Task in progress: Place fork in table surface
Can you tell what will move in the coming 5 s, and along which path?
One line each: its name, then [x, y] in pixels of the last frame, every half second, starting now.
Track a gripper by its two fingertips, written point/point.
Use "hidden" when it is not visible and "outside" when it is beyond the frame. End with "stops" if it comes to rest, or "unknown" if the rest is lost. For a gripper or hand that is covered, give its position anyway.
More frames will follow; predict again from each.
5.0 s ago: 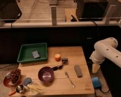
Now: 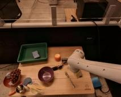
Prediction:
robot's right gripper: [77, 77]/[67, 67] [76, 78]/[66, 68] [76, 78]/[66, 69] [75, 78]/[63, 72] [74, 77]/[61, 78] [72, 78]/[60, 82] [70, 79]/[63, 81] [70, 79]/[64, 81] [69, 79]/[63, 81] [71, 76]/[64, 79] [73, 76]/[65, 78]

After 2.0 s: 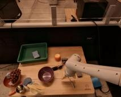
robot's right gripper: [74, 77]/[61, 78] [72, 78]/[60, 82] [70, 79]/[63, 81] [70, 79]/[64, 81] [69, 79]/[63, 81] [71, 76]/[64, 79] [73, 76]/[65, 78] [73, 76]/[66, 77] [75, 76]/[65, 78] [74, 77]/[64, 80] [71, 78]/[68, 79]

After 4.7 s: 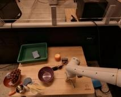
silver metal fork: [70, 79] [70, 80] [70, 80] [71, 80] [71, 80] [72, 80] [72, 79] [73, 78] [74, 76] [73, 75] [71, 74]
robot's right gripper: [72, 78]/[66, 80] [69, 78]/[69, 79] [69, 79]/[68, 79] [71, 78]/[70, 78] [72, 78]/[70, 79] [72, 78]/[71, 79] [72, 78]/[71, 79] [73, 77]/[73, 77] [74, 75]/[73, 76] [73, 74]/[72, 75] [70, 73]/[69, 73]

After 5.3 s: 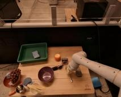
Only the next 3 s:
robot's right gripper: [68, 73]/[67, 73] [69, 73]/[64, 74] [72, 72]/[62, 75] stops

